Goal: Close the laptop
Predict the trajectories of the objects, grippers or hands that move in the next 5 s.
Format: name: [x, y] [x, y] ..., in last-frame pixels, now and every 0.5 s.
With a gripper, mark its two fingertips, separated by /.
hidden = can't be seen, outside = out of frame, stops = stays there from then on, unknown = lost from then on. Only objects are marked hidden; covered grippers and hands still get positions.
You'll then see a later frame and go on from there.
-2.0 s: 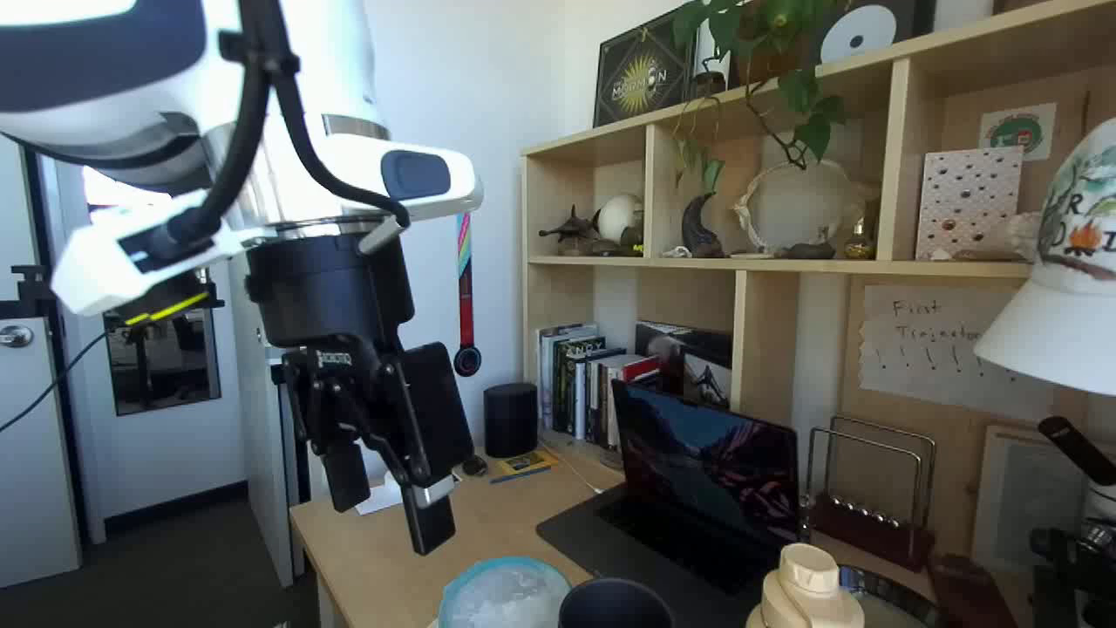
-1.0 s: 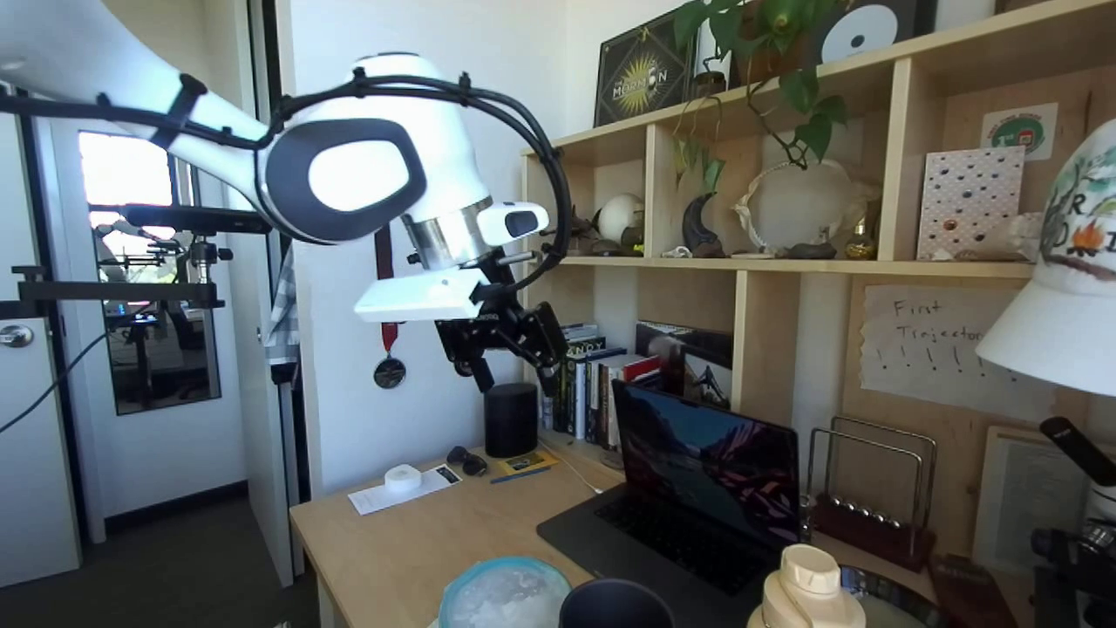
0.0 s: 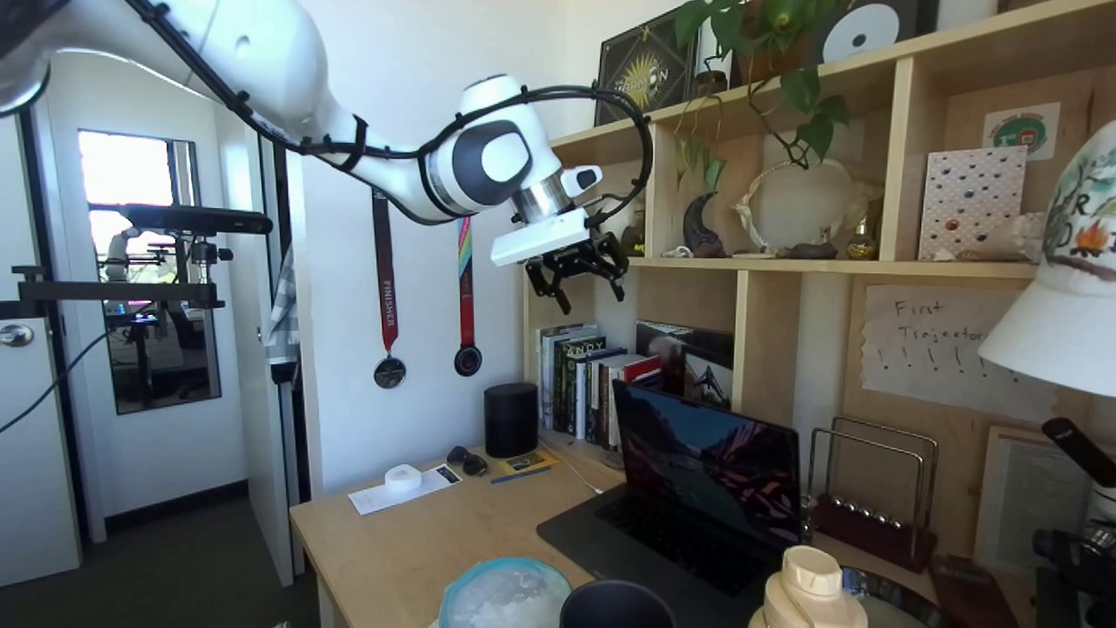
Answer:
gripper: [620, 298]/[572, 311] [625, 296]/[576, 309] [630, 320]/[583, 330] [651, 345]/[607, 349] [655, 363]/[614, 363] [657, 377]/[617, 377] [657, 380]/[620, 377] [658, 378]/[622, 373] [660, 376]/[627, 368] [657, 397]/[623, 389] [649, 409]/[616, 399]

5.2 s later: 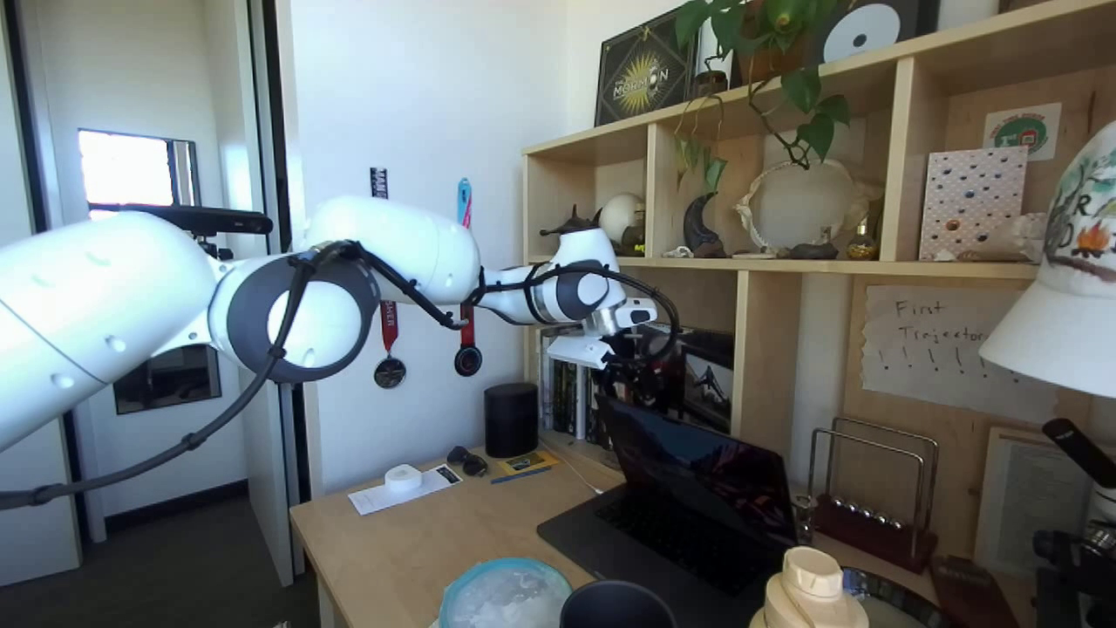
dark laptop: [680, 515] [677, 523] [672, 533] [668, 541] [666, 546] [666, 548] stops
gripper: [650, 415]/[616, 405] [647, 433]/[614, 421] [638, 459]/[605, 445] [630, 482]/[597, 465] [623, 504]/[591, 485] [617, 521]/[584, 501] [615, 528]/[582, 507] [612, 539]/[580, 517] [610, 549]/[577, 526] [623, 504]/[589, 485] [630, 407]/[591, 398]

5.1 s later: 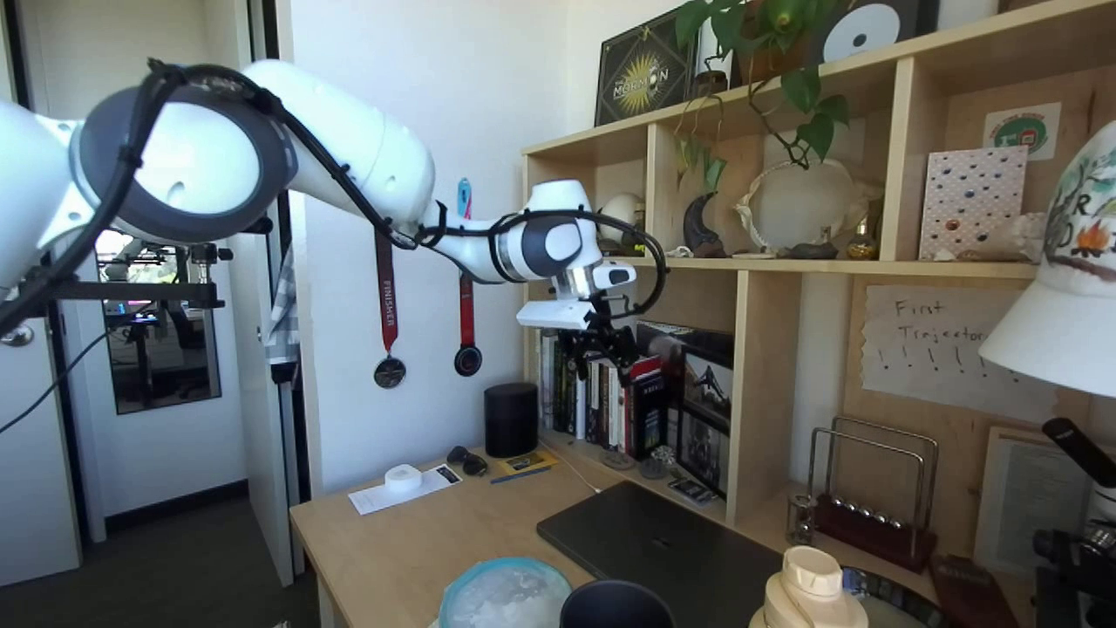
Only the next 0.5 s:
gripper: [626, 384]/[587, 378] [612, 319]/[570, 319]

